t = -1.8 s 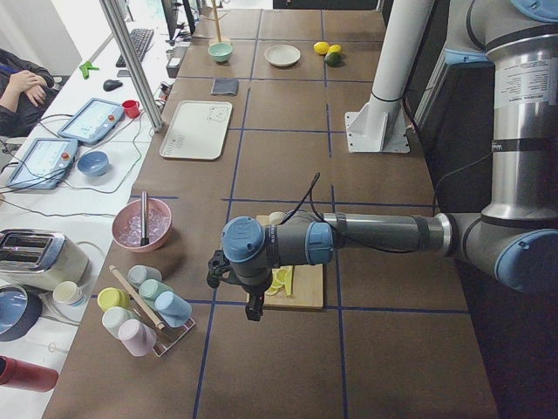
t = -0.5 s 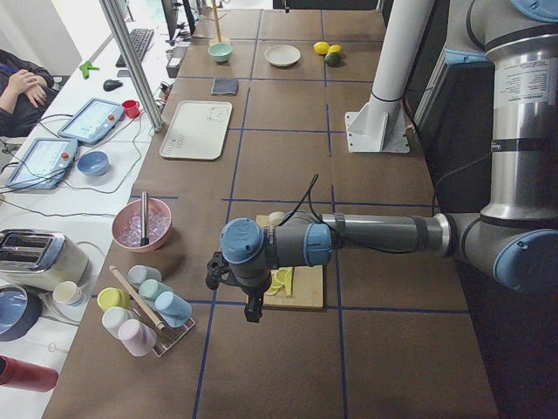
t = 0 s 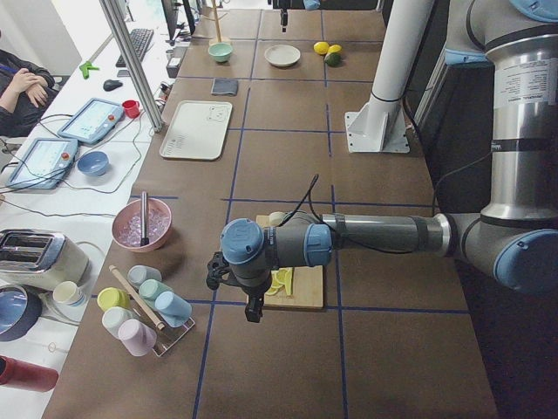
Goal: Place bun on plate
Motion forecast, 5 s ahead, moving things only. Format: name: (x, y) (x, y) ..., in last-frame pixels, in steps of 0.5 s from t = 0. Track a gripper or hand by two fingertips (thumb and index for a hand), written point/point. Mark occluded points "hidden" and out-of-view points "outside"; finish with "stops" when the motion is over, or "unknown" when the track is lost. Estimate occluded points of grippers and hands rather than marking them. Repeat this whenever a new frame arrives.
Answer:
cream round plate: (282, 56) (284, 56) (285, 56) (287, 56) (276, 66) (275, 86) (276, 108) (277, 127) stops
left gripper: (252, 322)/(255, 314) (253, 324)/(255, 316) (254, 326)/(256, 318) (255, 328)/(257, 320) (254, 327)/(256, 320) (254, 327)/(257, 319) (254, 327)/(257, 319) (254, 326)/(257, 318) (248, 320)/(252, 312) (242, 314)/(247, 307) (235, 307)/(240, 299)
right gripper: (284, 32)/(284, 31) (285, 38)/(285, 36) (285, 43)/(285, 41) (285, 49)/(285, 46) (275, 57)/(275, 54) (275, 76)/(275, 73) (277, 97)/(277, 94) (278, 113)/(278, 110) (272, 90)/(272, 87) (266, 68)/(266, 65) (262, 53)/(262, 51)
hand on the left: (37, 74)/(47, 85) (34, 74)/(43, 83) (32, 74)/(40, 82) (30, 73)/(36, 80) stops

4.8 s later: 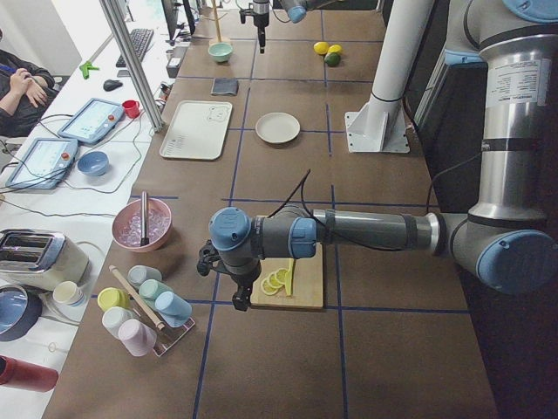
white bun: hidden hidden hidden hidden (277, 220) (277, 220) (277, 220) (276, 209) (271, 185) (270, 153) (274, 127)
left gripper: (239, 311)/(244, 303) (227, 300)/(233, 292) (225, 284)/(231, 278) (240, 262)/(245, 256) (254, 239)/(259, 235) (264, 233)/(268, 229) (272, 230)/(277, 225) (272, 217)/(275, 213) (267, 192)/(269, 188) (266, 159)/(266, 155) (270, 132)/(269, 128)

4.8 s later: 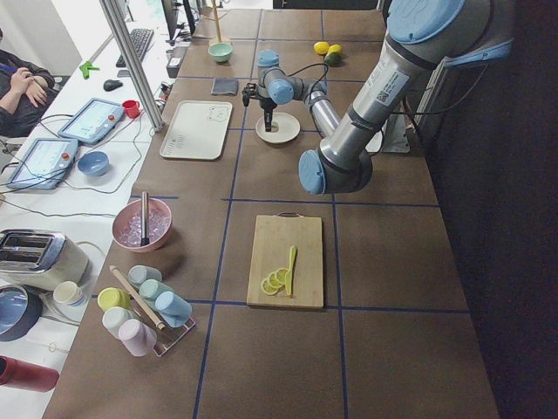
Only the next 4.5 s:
left gripper: (269, 132)/(268, 128) (272, 131)/(272, 128) (276, 131)/(275, 127) (269, 143)/(268, 138) (253, 166)/(250, 161) (244, 208)/(241, 202) (240, 262)/(239, 256) (243, 288)/(244, 281) (250, 300)/(252, 293) (257, 313)/(260, 305)

